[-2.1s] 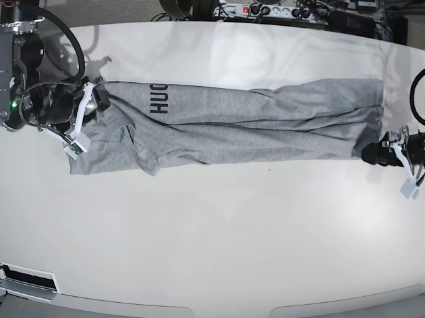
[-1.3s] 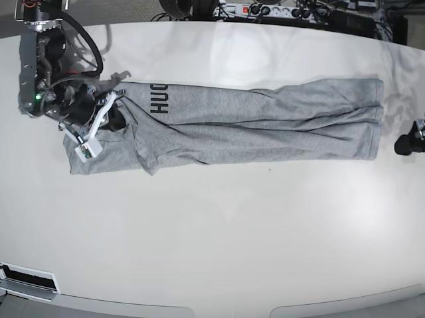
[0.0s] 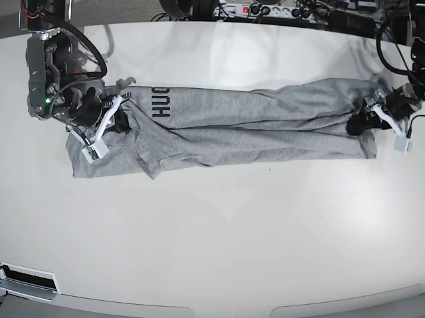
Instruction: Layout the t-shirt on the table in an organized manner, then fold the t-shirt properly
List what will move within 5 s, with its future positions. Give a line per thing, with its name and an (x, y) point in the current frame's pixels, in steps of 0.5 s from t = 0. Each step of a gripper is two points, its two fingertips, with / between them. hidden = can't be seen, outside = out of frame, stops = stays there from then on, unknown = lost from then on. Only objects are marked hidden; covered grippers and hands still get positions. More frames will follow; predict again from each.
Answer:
grey printed t-shirt: (223, 127) (245, 128) (257, 129) (233, 129) (226, 127) (224, 126) (224, 126) (207, 127) (174, 131) (215, 132) (229, 123)
robot's left gripper: (366, 126)/(354, 126) (397, 143)/(395, 143) (391, 162)/(389, 162) (329, 155)/(328, 154) (314, 166)/(306, 160) (320, 166)/(320, 166) (348, 168)/(348, 168) (352, 165)/(352, 165) (360, 169)/(359, 169) (360, 170)/(359, 170) (355, 167)/(355, 166)
robot's right gripper: (133, 117)/(132, 118) (137, 130)/(136, 131) (143, 142)/(141, 144) (144, 142)/(142, 144) (149, 147)/(132, 159) (118, 138)/(98, 141) (151, 124)/(136, 123) (129, 140)/(126, 140) (98, 163)/(95, 165) (258, 138)/(255, 141) (285, 156)/(257, 195)

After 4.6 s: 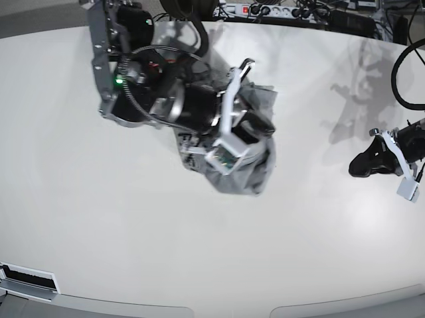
grey printed t-shirt: (227, 133) (230, 121) (234, 113) (239, 114) (243, 138) stops
robot's left gripper: (359, 170)/(359, 170) (347, 159)/(346, 159) (268, 90)/(268, 90) (269, 95)/(269, 95) (271, 155)/(271, 154) (269, 153)/(269, 152) (284, 154)/(284, 153) (327, 108)/(326, 107) (360, 33)/(360, 33) outside outside
robot's right gripper: (279, 126)/(275, 131) (262, 176)/(249, 192) (205, 182)/(205, 182) (199, 136)/(198, 137) (207, 116)/(207, 117) (166, 169)/(165, 170) (150, 130)/(150, 131) (143, 81)/(142, 82) (84, 17)/(83, 17) outside outside

